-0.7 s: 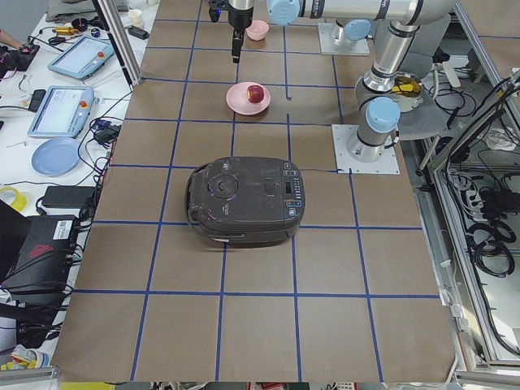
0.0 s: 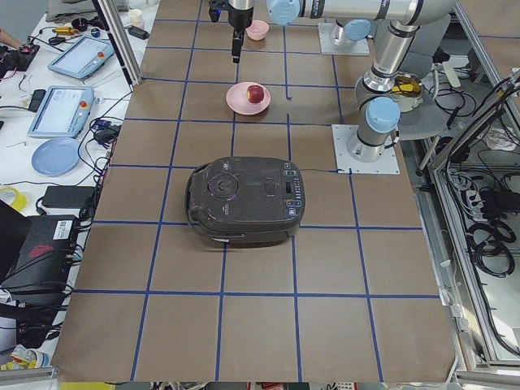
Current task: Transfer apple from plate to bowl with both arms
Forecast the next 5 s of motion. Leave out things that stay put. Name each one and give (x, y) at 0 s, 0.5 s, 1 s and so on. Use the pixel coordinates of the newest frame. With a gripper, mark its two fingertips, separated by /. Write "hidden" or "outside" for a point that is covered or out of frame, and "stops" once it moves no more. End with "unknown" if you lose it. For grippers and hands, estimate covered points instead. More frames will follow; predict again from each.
robot's left gripper: (236, 64)/(239, 48) (236, 64)/(239, 48) (236, 63)/(239, 47) (237, 62)/(240, 45) (237, 59)/(241, 43) (239, 61)/(242, 45) (240, 62)/(243, 46) (241, 71)/(242, 54) (243, 81)/(243, 66) (248, 94)/(245, 80) (258, 100)/(253, 87)
robot's right gripper: outside outside outside outside outside outside outside outside (248, 6)/outside (258, 26)/(260, 16) (260, 33)/(262, 24)

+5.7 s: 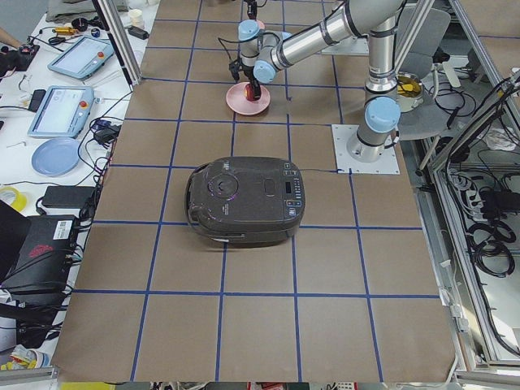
red apple: (253, 92) (241, 69) (238, 56) (243, 51) (249, 55) (256, 60) (258, 63) stops
small pink bowl: (257, 30) (256, 43) (256, 54) (259, 64) stops
robot's left gripper: (256, 101)/(252, 90) (242, 82)/(239, 70) (242, 62)/(238, 50) (248, 59)/(241, 48) (260, 60)/(250, 49) (263, 65)/(253, 56) (263, 67)/(251, 55) (255, 53)/(244, 38) (252, 30)/(244, 13) (248, 36)/(247, 19) (243, 62)/(246, 46)
robot's right gripper: (257, 31)/(257, 31) (254, 38)/(254, 38) (264, 59)/(265, 58) (264, 64)/(265, 63) (253, 50)/(256, 43) (248, 23)/(252, 14) (241, 1)/outside outside stops

